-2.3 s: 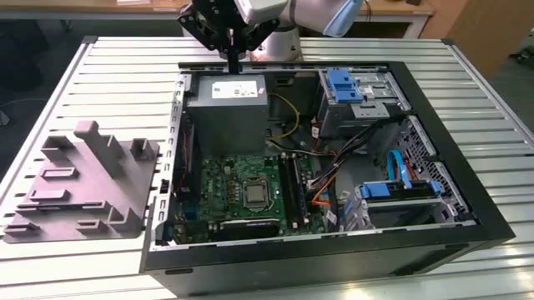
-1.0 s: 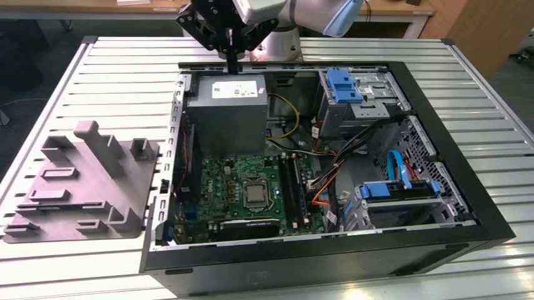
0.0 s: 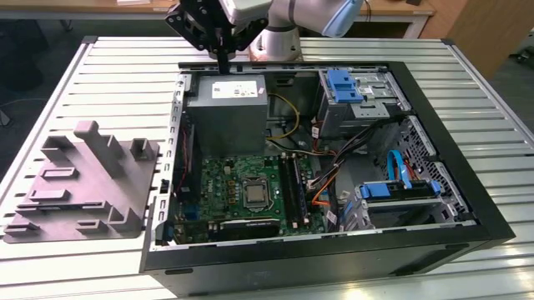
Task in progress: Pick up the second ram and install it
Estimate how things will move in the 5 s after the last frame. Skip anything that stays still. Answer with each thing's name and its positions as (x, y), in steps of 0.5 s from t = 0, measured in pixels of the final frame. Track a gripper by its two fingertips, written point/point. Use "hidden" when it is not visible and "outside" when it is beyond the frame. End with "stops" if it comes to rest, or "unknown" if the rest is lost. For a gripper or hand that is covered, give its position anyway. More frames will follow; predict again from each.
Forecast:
gripper: (226, 77)/(226, 77) (221, 77)/(221, 77) (216, 78)/(216, 78) (212, 78)/(212, 78) (208, 78)/(207, 78) (204, 78)/(204, 78) (200, 78)/(199, 78) (195, 78)/(195, 78) (191, 78)/(191, 78) (188, 78)/(187, 78) (184, 79)/(184, 79)

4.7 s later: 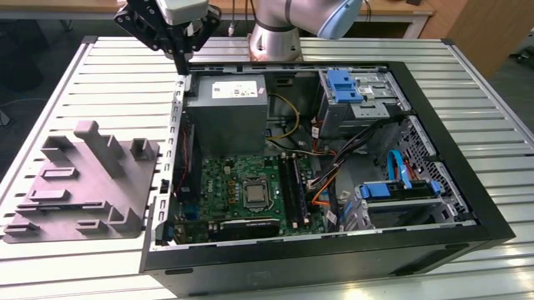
gripper: (186, 78)/(186, 78) (182, 79)/(182, 79) (179, 79)/(179, 79) (173, 79)/(173, 79) (165, 79)/(165, 79) (157, 79)/(157, 79) (149, 79)/(148, 79) (141, 80)/(141, 80) (134, 80)/(134, 80) (128, 80)/(128, 80) (122, 80)/(122, 80)

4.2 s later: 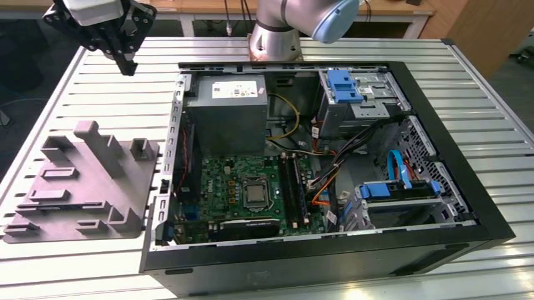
gripper: (132, 80)/(132, 80) (125, 80)/(125, 80) (120, 80)/(120, 80) (115, 80)/(115, 80) (110, 81)/(110, 81) (106, 81)/(106, 81) (101, 81)/(101, 81) (96, 81)/(96, 81) (88, 81)/(88, 81) (78, 83)/(77, 83) (68, 85)/(68, 85)

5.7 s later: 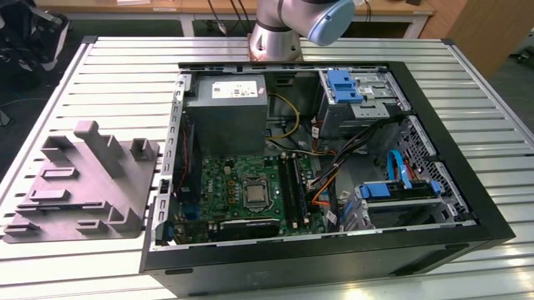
gripper: (58, 92)/(58, 92) (52, 100)/(52, 100) (48, 110)/(47, 110) (42, 120)/(42, 120) (37, 128)/(36, 128) (30, 133)/(30, 133) (25, 138)/(25, 138) (23, 140)/(23, 140) stops

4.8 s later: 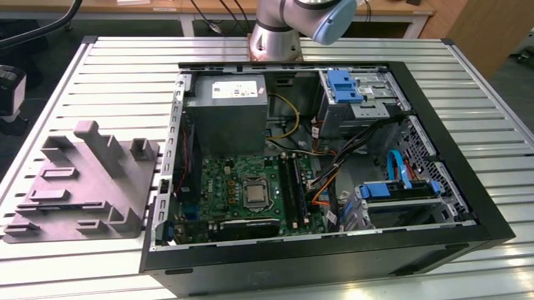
gripper: (24, 141)/(23, 141) (32, 141)/(15, 141) (36, 141)/(11, 141) (37, 141)/(12, 143) (38, 143)/(13, 146) (40, 145)/(14, 149) (41, 147)/(15, 153) (43, 149)/(17, 156) (44, 151)/(18, 159) (45, 153)/(20, 163) (46, 155)/(21, 165)

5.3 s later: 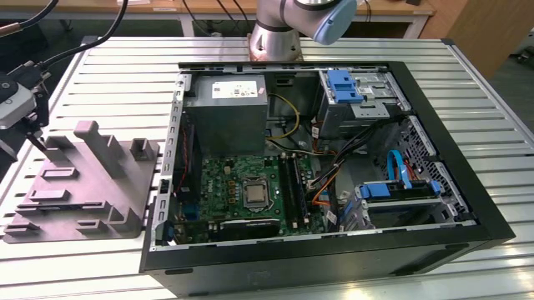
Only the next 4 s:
gripper: (46, 156)/(22, 167) (47, 158)/(23, 170) (46, 159)/(23, 172) (46, 159)/(24, 174) (46, 161)/(25, 176) (46, 162)/(26, 178) (46, 163)/(28, 180) (46, 165)/(29, 182) (46, 167)/(31, 184)

